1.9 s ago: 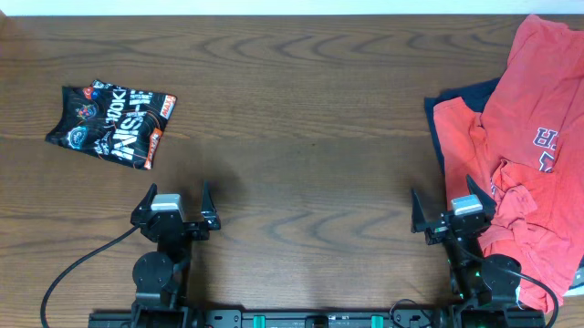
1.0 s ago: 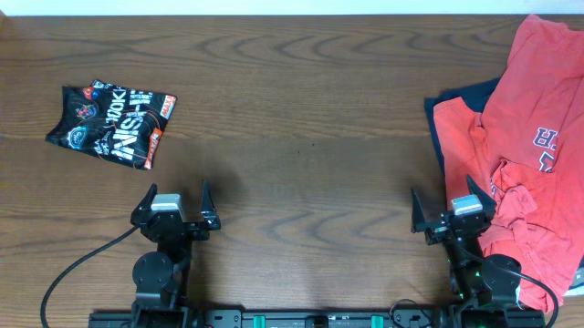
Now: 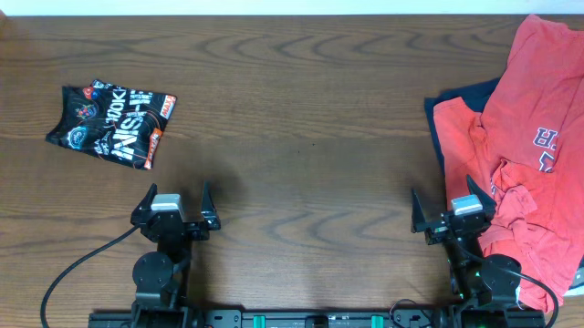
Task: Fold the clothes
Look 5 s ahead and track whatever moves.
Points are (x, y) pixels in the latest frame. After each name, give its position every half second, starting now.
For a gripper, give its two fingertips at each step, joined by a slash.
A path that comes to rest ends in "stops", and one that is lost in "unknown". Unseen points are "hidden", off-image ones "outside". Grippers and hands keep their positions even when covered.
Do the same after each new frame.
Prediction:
red soccer T-shirt: (524, 164) (524, 164) (524, 164) (524, 164) (524, 164) (524, 164) (524, 164) (524, 164) (500, 150) (398, 147) (354, 146)
robot's left gripper: (158, 187)/(206, 184) (158, 187)/(206, 184) (158, 187)/(206, 184) (158, 187)/(206, 184) (166, 193)/(212, 191) (157, 174)/(208, 171) (164, 170)/(212, 167) (164, 170)/(212, 167) (164, 170)/(212, 167) (164, 170)/(212, 167) (191, 174)/(234, 169)
robot's right gripper: (413, 189)/(464, 177) (413, 189)/(464, 177) (413, 189)/(464, 177) (413, 189)/(464, 177) (412, 190)/(460, 181) (425, 160)/(474, 158) (459, 128)/(502, 133) (478, 148)/(478, 148) (431, 121)/(431, 121) (283, 132)/(313, 109) (390, 145)/(438, 145)

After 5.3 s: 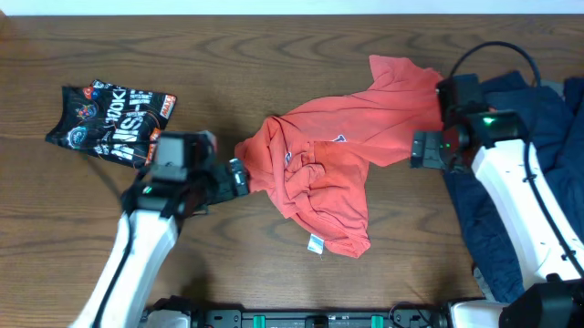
red soccer T-shirt: (350, 146) (348, 145) (326, 136) (287, 117) (287, 117) (287, 117) (287, 122) (287, 123) (287, 123) (287, 124) (284, 127)
robot's left gripper: (213, 186)/(251, 175) (261, 182)/(278, 177) (210, 119)/(211, 118) (193, 160)/(232, 146) (190, 124)/(222, 116) (211, 133)/(213, 132) (188, 143)/(192, 142) (190, 164)/(219, 153) (179, 157)/(208, 145) (208, 151)/(209, 150) (195, 198)/(196, 198)

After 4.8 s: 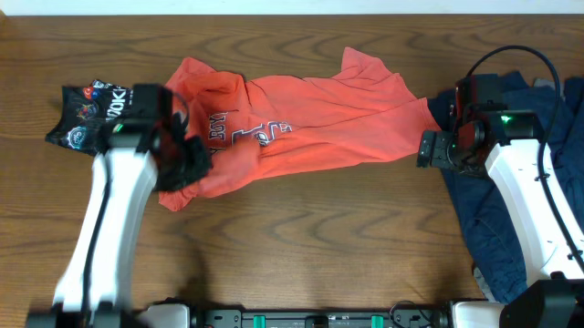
red soccer T-shirt: (285, 126) (282, 130) (280, 134) stops
navy blue garment: (520, 180) (522, 180) (524, 179) (528, 180) (532, 183) (524, 179) stops
robot's left gripper: (204, 174)/(205, 174) (182, 221)/(183, 221) (161, 223)/(163, 223) (160, 219)/(161, 218) stops
robot's right gripper: (424, 157)/(472, 167) (434, 161)/(434, 161) (433, 154)/(433, 154) (510, 144)/(510, 144) (465, 111)/(488, 123) (396, 102)/(422, 111) (403, 96)/(425, 110) (404, 104)/(409, 107) (410, 114)/(411, 114) (405, 96)/(423, 107) (413, 108)/(413, 108)

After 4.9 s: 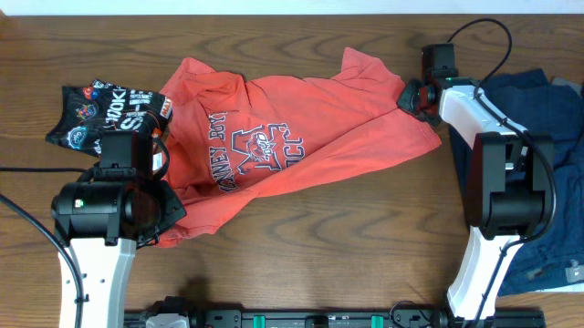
red soccer T-shirt: (278, 137) (281, 137) (305, 124) (336, 138) (329, 119) (331, 61) (322, 77) (315, 116) (315, 128) (315, 139) (318, 122)
robot's left gripper: (160, 218)/(161, 217) (165, 201)/(166, 200) (145, 128)/(146, 128) (114, 121)/(115, 120) (161, 44)/(163, 43) outside (141, 84)/(142, 84) (170, 184)/(172, 184) (155, 229)/(157, 228) (164, 171)/(165, 171) (162, 6)/(163, 6)
robot's right gripper: (411, 106)/(413, 107) (434, 114)/(434, 114) (521, 93)/(521, 93) (568, 99)/(568, 99) (501, 49)/(501, 49) outside (525, 76)/(525, 76) (480, 181)/(480, 181) (488, 207)/(488, 207) (477, 171)/(477, 171) (503, 2)/(503, 2)

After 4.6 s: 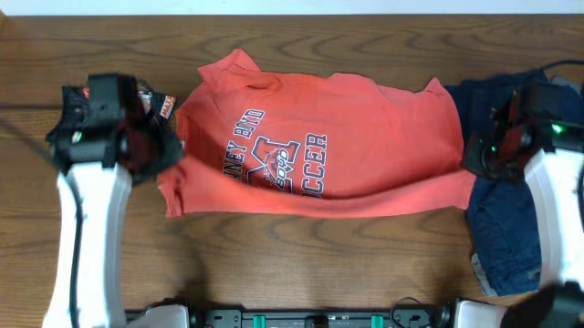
red soccer T-shirt: (315, 141) (318, 118) (322, 94) (324, 111) (319, 144) (308, 148) (314, 137) (315, 137) (315, 137) (312, 136) (305, 135)
robot's left gripper: (169, 151)/(170, 151) outside (96, 0)/outside (162, 143)/(163, 142) (164, 242)/(165, 242) (135, 209)/(136, 208) (168, 132)/(169, 131) (173, 172)/(203, 153) (190, 202)/(210, 191) (189, 199)/(190, 198) (142, 200)/(143, 200)
robot's right gripper: (469, 161)/(469, 161) outside (571, 12)/(571, 12) (485, 160)/(485, 160) (476, 222)/(476, 222) (485, 211)/(485, 211) (474, 163)/(474, 163) (464, 153)/(464, 153) stops

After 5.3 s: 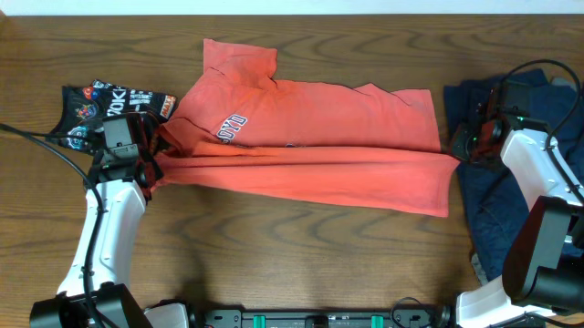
red soccer T-shirt: (301, 135) (301, 136) (301, 137) (301, 137) (301, 136) (301, 134) (301, 134) (306, 138) (315, 148) (319, 155) (319, 155)
robot's left gripper: (122, 179)/(129, 175) (116, 185)/(134, 176) (152, 143)/(171, 137) (174, 152)/(200, 144) (202, 130)/(203, 129) (190, 77)/(190, 77) (188, 141)/(215, 127) (175, 190)/(205, 177) (176, 227)/(204, 216) (164, 189)/(193, 175) (178, 92)/(211, 80)
robot's right gripper: (461, 153)/(461, 153) (463, 150)/(463, 150) (450, 136)/(450, 136) (449, 139)/(449, 139) (450, 137)/(450, 137) (453, 120)/(454, 121) (437, 154)/(457, 162) (436, 189)/(441, 191) (471, 222)/(471, 222) (465, 183)/(483, 191) (447, 156)/(470, 165)

